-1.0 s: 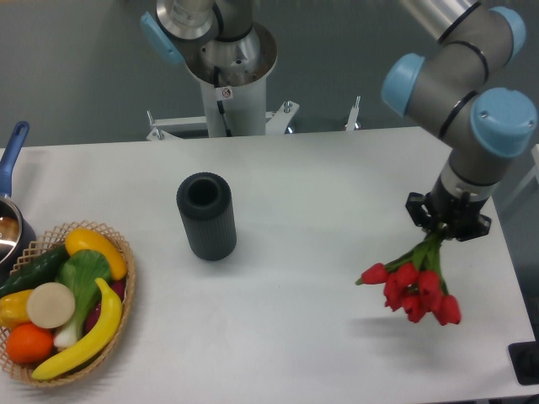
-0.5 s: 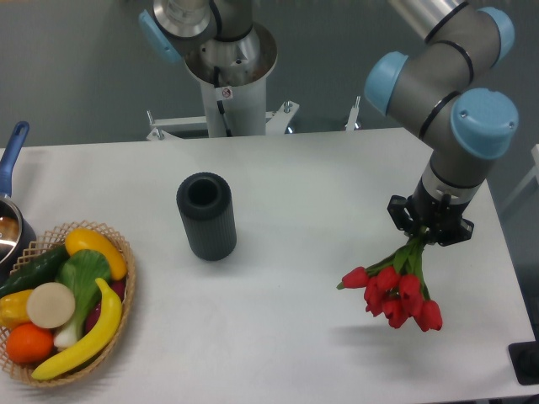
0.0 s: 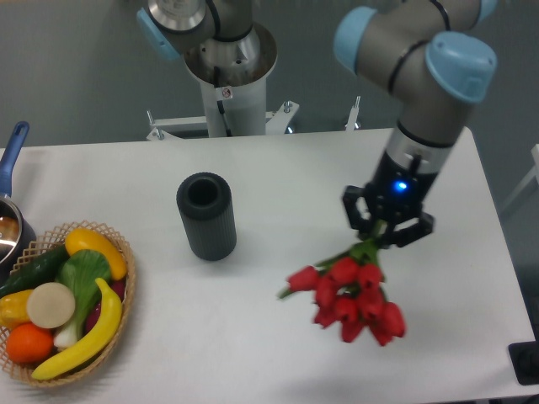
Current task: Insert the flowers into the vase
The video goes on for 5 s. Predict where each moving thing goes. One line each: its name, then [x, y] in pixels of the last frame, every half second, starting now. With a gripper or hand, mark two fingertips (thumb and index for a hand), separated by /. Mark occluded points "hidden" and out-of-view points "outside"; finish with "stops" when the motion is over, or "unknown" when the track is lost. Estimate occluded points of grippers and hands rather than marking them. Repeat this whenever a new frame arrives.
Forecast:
red tulip bouquet: [350, 290] [285, 275] [232, 184] [208, 150] [183, 116] [179, 109] [175, 102] [173, 102] [174, 129] [175, 157] [178, 172]
gripper: [385, 251]/[385, 251] [293, 255]/[293, 255] [235, 219]/[232, 217] [217, 155]/[215, 153] [198, 152]/[195, 149] [196, 144]/[193, 140] [191, 137]/[187, 133] [187, 140]/[184, 136] [181, 152]/[177, 148] [180, 180]/[175, 175] [192, 204]/[186, 197]

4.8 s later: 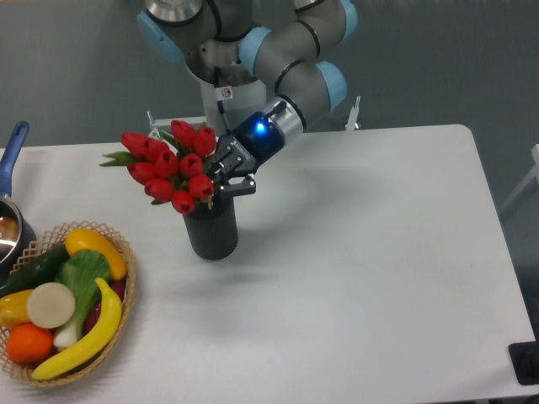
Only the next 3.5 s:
red tulip bouquet: [175, 172] [181, 172] [185, 172] [185, 163] [193, 144] [179, 147] stops
human hand: outside outside outside outside outside outside [197, 300]/[221, 290] [189, 238]/[246, 214]
gripper: [189, 198]/[184, 193] [208, 211]/[186, 188] [229, 194]/[192, 161] [237, 183]/[198, 153] [296, 157]/[249, 138] [323, 162]/[276, 147] [406, 167]/[359, 157] [447, 218]/[402, 201]

